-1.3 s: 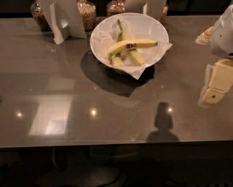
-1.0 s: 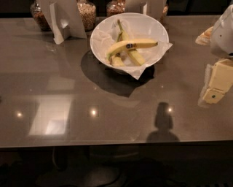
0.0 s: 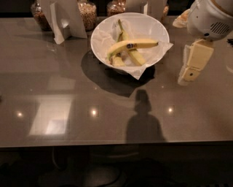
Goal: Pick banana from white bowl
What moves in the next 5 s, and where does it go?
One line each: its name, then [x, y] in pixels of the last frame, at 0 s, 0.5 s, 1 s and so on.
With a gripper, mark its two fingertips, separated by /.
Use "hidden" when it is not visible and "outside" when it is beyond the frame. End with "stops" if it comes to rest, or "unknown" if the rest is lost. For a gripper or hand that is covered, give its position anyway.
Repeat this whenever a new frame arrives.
robot gripper: [182, 84]/[174, 24] [166, 71]/[159, 16] [149, 58]/[143, 7] [147, 58]/[141, 7] [140, 52]/[136, 15] [133, 45]/[131, 27] [130, 48]/[129, 30] [130, 50]/[128, 32] [129, 51]/[127, 36] [128, 50]/[126, 38] [129, 49]/[127, 37]

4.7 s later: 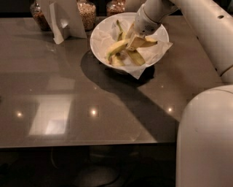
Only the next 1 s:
yellow banana with blue sticker: [130, 45] [132, 43] [134, 40]
robot gripper: [128, 49]/[126, 38] [130, 48]/[128, 36] [131, 44]/[129, 33]

